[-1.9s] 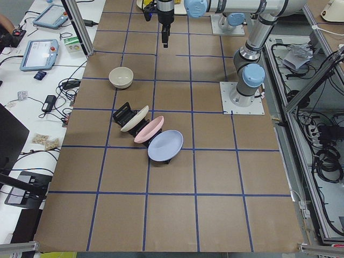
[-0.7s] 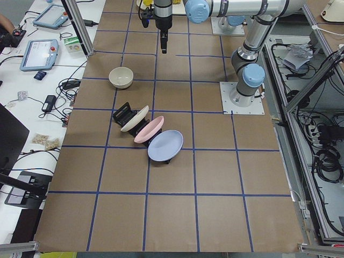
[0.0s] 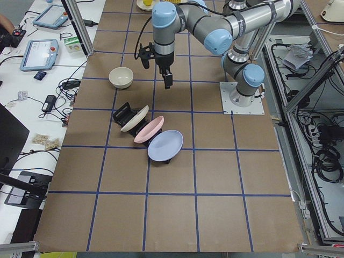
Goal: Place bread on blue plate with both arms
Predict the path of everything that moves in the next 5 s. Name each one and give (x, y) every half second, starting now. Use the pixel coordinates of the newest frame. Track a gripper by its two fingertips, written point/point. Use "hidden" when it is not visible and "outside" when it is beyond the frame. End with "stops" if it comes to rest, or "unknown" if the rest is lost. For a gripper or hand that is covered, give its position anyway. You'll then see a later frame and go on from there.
blue plate: (166, 145) (166, 145) (166, 145) (166, 145) (166, 145) (166, 145) (166, 145) (167, 145) (169, 146) (175, 144) (176, 131)
robot's left gripper: (167, 87)/(162, 73) (170, 119)/(166, 103) (167, 147)/(163, 130) (164, 156)/(160, 139) (169, 162)/(165, 145) (173, 165)/(169, 150) (173, 163)/(170, 154) (171, 160)/(170, 157) (171, 159)/(171, 159) (172, 161)/(172, 161) (185, 153)/(185, 153)
robot's right gripper: outside outside outside outside outside outside outside outside (171, 3)/outside stops

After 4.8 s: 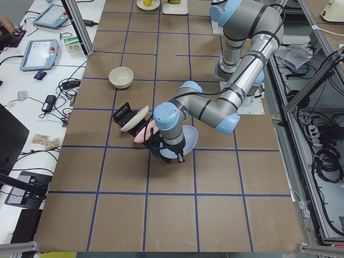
blue plate: (179, 142) (170, 115) (162, 88) (152, 69) (142, 55) (142, 50) (148, 51) (153, 52) stops
yellow ridged bread: (172, 1) (172, 1) (172, 1) (172, 1) (172, 1) (170, 1) (166, 1) (162, 3) (160, 14) (158, 26) (156, 37)
robot's left gripper: (180, 158)/(180, 158) (192, 142)/(192, 142) (175, 109)/(175, 109) (153, 71)/(153, 71) (143, 61)/(143, 61) (146, 57)/(146, 57) (153, 58)/(153, 58) (156, 59)/(156, 59) (157, 62)/(155, 55) (148, 65)/(144, 55) (146, 60)/(143, 50)
robot's right gripper: (169, 5)/outside (169, 5)/(169, 1) (169, 6)/(169, 3) (169, 4)/(169, 2) (167, 1)/outside outside (159, 0)/outside (155, 7)/(155, 5) (153, 16)/(153, 14) (150, 29)/(151, 27) (149, 41)/(151, 40)

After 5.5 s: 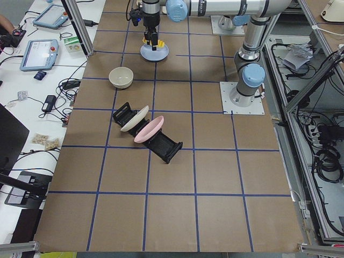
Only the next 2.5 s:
robot's left gripper: (155, 50)/(152, 41) (161, 47)/(158, 37) (163, 50)/(163, 40) stops
robot's right gripper: (149, 47)/(150, 45) (150, 50)/(152, 47) (147, 49)/(151, 43) (144, 31)/(148, 26) (150, 4)/outside outside

